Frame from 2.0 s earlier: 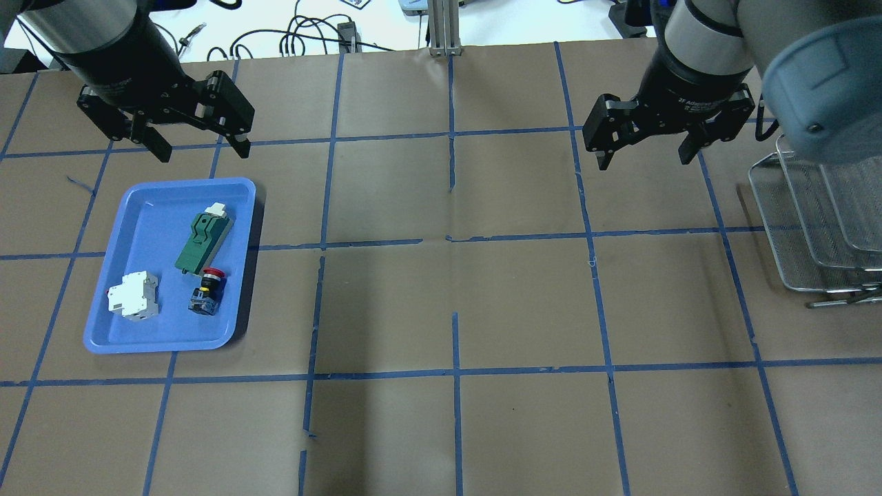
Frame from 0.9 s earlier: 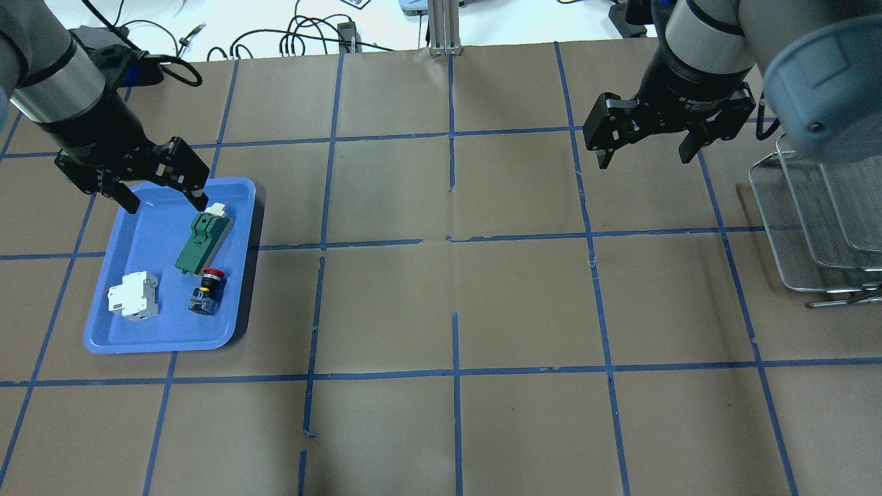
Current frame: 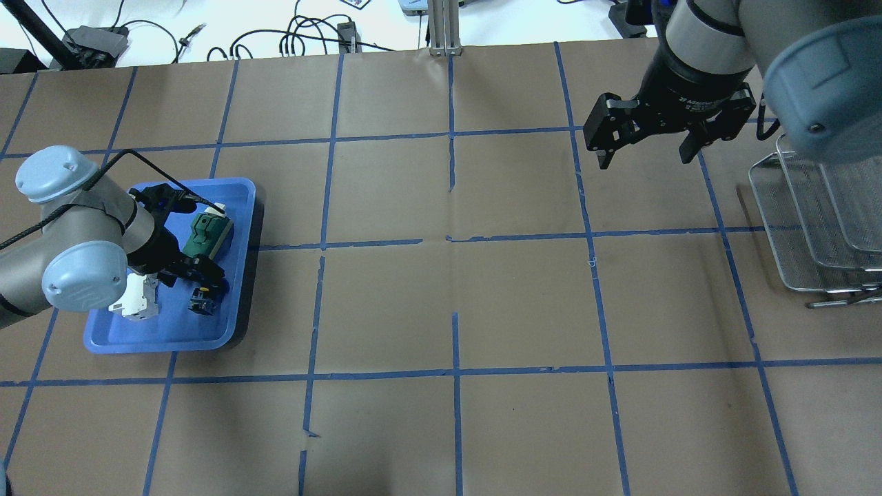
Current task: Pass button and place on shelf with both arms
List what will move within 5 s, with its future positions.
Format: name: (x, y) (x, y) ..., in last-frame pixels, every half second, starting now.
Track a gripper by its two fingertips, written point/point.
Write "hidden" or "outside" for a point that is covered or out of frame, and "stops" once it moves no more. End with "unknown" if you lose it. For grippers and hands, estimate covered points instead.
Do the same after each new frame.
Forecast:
red-capped push button: (207, 291) (207, 291) (207, 289) (207, 258) (267, 212) (337, 233) (406, 253) (443, 266) (466, 240) stops
robot's left gripper: (166, 282)/(210, 287) (175, 300)/(218, 306) (185, 301)/(207, 304) (184, 272)/(200, 274) (236, 221)/(252, 228) (352, 249)/(364, 268) (391, 248)/(395, 271) (429, 253)/(430, 277) (445, 229)/(449, 252) stops
robot's right gripper: (605, 163)/(680, 159) (605, 163)/(680, 158) (605, 163)/(681, 158) (605, 163)/(680, 158) (605, 163)/(681, 158) (605, 163)/(681, 158) (606, 162)/(681, 158) (637, 154)/(714, 157) (634, 165)/(694, 198) (568, 177)/(603, 221) (533, 201)/(552, 242)

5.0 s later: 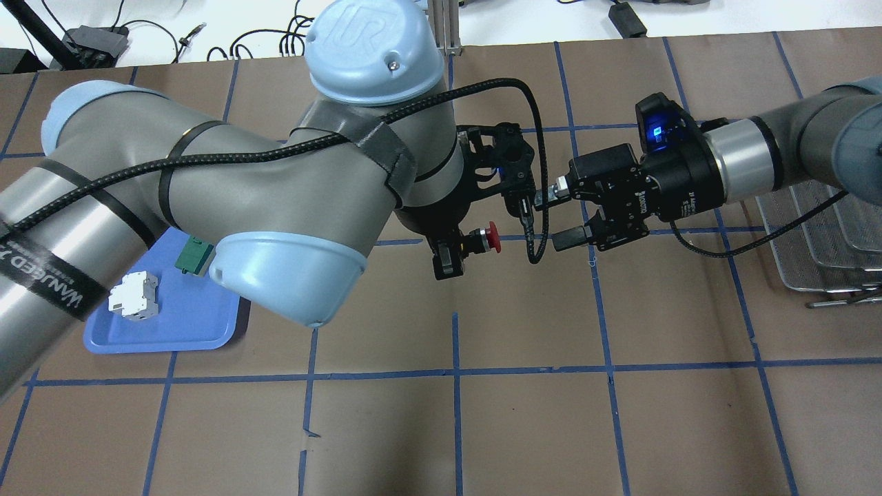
red-capped push button: (469, 244) (469, 244) (470, 244) (470, 244) (470, 244) (470, 244) (470, 244) (471, 245) (524, 237) (615, 222) (765, 189)
robot's left gripper: (447, 234)/(451, 257) (448, 235)/(452, 258) (448, 236)/(452, 259) (448, 236)/(453, 259) (448, 235)/(453, 259) (448, 236)/(453, 259) (448, 236)/(453, 259) (447, 235)/(452, 260) (439, 214)/(454, 277) (419, 211)/(437, 277) (324, 186)/(361, 241)
robot's right gripper: (533, 201)/(552, 242) (527, 211)/(546, 253) (504, 223)/(525, 263) (499, 221)/(519, 260) (486, 219)/(507, 256) (480, 221)/(501, 257) (478, 236)/(489, 252) (479, 235)/(490, 251) (482, 230)/(493, 246) (581, 215)/(595, 225) (753, 189)/(778, 184)

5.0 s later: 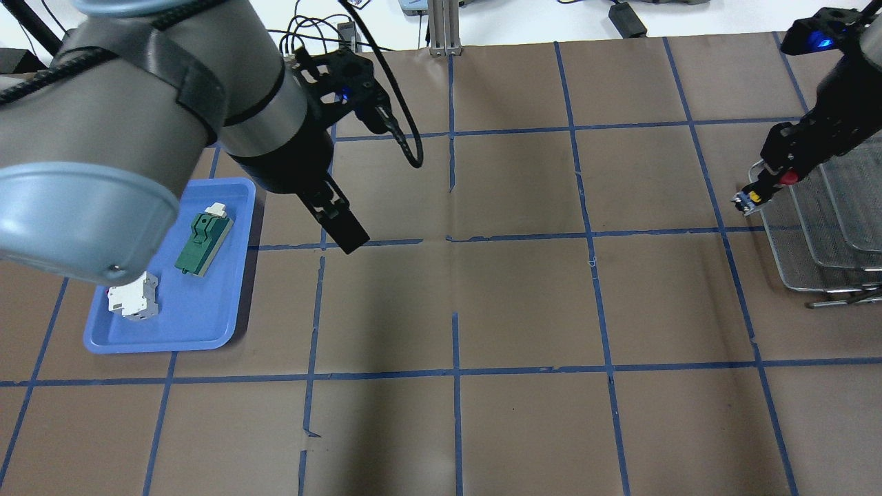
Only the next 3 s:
red-capped push button: (765, 189) (842, 168) (876, 166) (877, 177) (878, 185) stops
robot's left gripper: (324, 186)/(361, 241) (192, 163)/(247, 197) (152, 196)/(224, 206) (152, 202)/(229, 201) (149, 171)/(225, 166) (156, 156)/(231, 150) (164, 152)/(238, 149)
robot's right gripper: (753, 189)/(778, 184) (858, 143)/outside outside outside outside (759, 136)/(834, 114) (612, 151)/(691, 139)

